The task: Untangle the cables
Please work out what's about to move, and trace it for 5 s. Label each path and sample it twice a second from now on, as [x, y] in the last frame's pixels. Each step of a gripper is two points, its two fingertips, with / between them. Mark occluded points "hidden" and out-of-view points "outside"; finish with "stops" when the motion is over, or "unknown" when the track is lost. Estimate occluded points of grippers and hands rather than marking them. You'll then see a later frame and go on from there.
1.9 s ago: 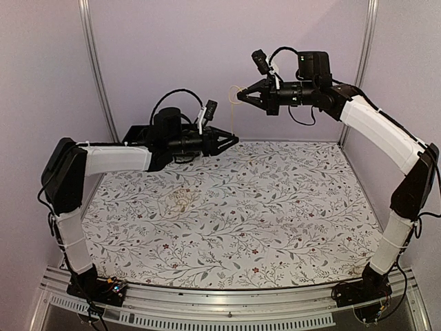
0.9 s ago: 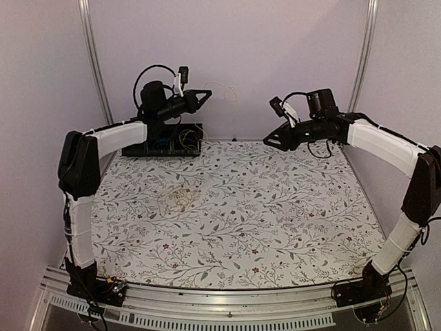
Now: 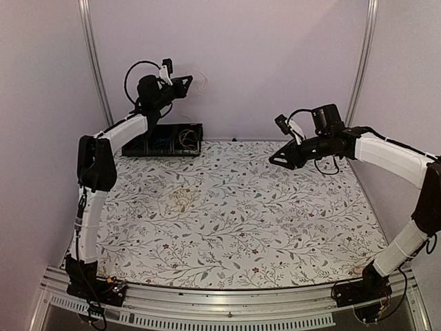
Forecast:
thin yellow cable: [195, 95] [193, 108] [189, 120] [188, 131] [188, 139] stops
thin yellow cable: [179, 199] [179, 199] [179, 199] [179, 199] [179, 199] [179, 199] [179, 199] [179, 199] [183, 184] [233, 102] [247, 90]
thin yellow cable: [176, 203] [176, 203] [176, 203] [176, 203] [176, 203] [176, 203] [176, 203] [176, 203] [180, 199] [189, 205] [192, 208]
robot's left gripper: [190, 78]/[190, 78] [186, 91]/[186, 91] [183, 106]/[183, 106] [182, 129]/[183, 129] [176, 140]/[185, 138] [173, 149]/[185, 150] [148, 169]/[161, 167] [156, 184]/[171, 183] [170, 194]/[191, 193] [176, 187]/[196, 184] [174, 189]/[195, 187]
robot's right gripper: [269, 161]/[276, 156] [270, 165]/[276, 160] [270, 165]/[277, 160] [270, 167]/[276, 162] [266, 165]/[272, 159] [221, 175]/[225, 167] [202, 188]/[206, 178] [194, 184]/[195, 184] [192, 160]/[192, 159] [213, 75]/[213, 74] [267, 13]/[268, 13]

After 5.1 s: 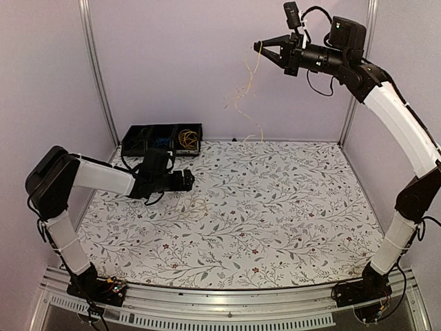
thin yellow cable: [246, 95] [236, 125] [218, 137] [207, 138] [200, 137] [195, 127] [190, 120] [187, 132] [187, 137] stops
robot's left gripper: [171, 180]/[193, 178] [175, 127]/[193, 130] [179, 116]/[195, 123] [205, 126]/[214, 131] [211, 122]/[211, 122] [201, 101]/[201, 101] [187, 96]/[187, 96] [183, 119]/[183, 119] [190, 129]/[190, 129] [170, 119]/[183, 118] [149, 142]/[161, 141]
robot's right gripper: [256, 46]/[256, 46] [245, 95]/[245, 95] [224, 112]/[224, 112] [215, 118]/[215, 118] [216, 125]/[220, 120] [253, 153]/[258, 147] [260, 174]/[266, 168] [261, 174]/[267, 168] [260, 176]/[266, 170] [254, 168]/[260, 162] [217, 185]/[220, 179]

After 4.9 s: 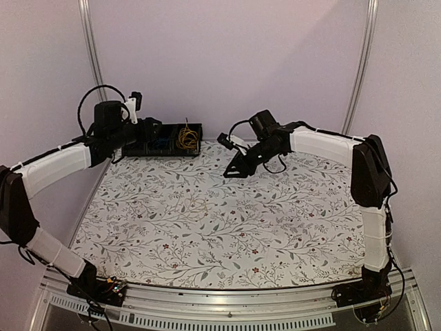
thin yellow cable: [192, 208] [192, 208] [192, 208] [192, 208] [195, 191] [196, 157] [194, 120] [170, 97] [181, 105] [189, 116] [182, 114]
robot's left gripper: [149, 126]/[162, 125] [158, 181]/[168, 178] [174, 205]/[184, 198] [178, 217]/[184, 212] [185, 183]/[185, 183] [195, 145]/[195, 145] [187, 103]/[187, 103] [174, 70]/[174, 70] [181, 85]/[181, 85] [178, 94]/[178, 94] [169, 97]/[169, 97]
robot's right gripper: [225, 176]/[228, 171] [206, 207]/[209, 201] [204, 209]/[207, 202] [204, 210]/[207, 203] [206, 195]/[209, 186] [197, 162]/[200, 148] [201, 181]/[201, 181] [229, 204]/[232, 199] [243, 202]/[246, 194] [248, 205]/[251, 197] [248, 206]/[251, 198]

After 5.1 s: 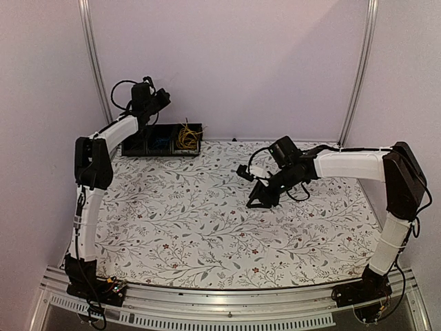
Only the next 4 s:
thin yellow cable: [181, 114] [177, 99] [174, 91] [179, 106] [184, 124] [189, 136] stops
robot's left gripper: [168, 95]/[168, 95] [169, 76]/[169, 76] [164, 68]/[164, 68] [164, 79]/[164, 79] [174, 114]/[174, 114] [187, 127]/[187, 127] [183, 140]/[185, 139] [174, 129]/[184, 123] [140, 113]/[164, 109]
robot's right gripper: [248, 206]/[251, 198] [247, 206]/[250, 198] [246, 205]/[249, 197] [246, 206]/[249, 198] [247, 210]/[249, 203] [246, 213]/[249, 206] [246, 213]/[249, 206] [246, 202]/[249, 194] [267, 128]/[279, 116]

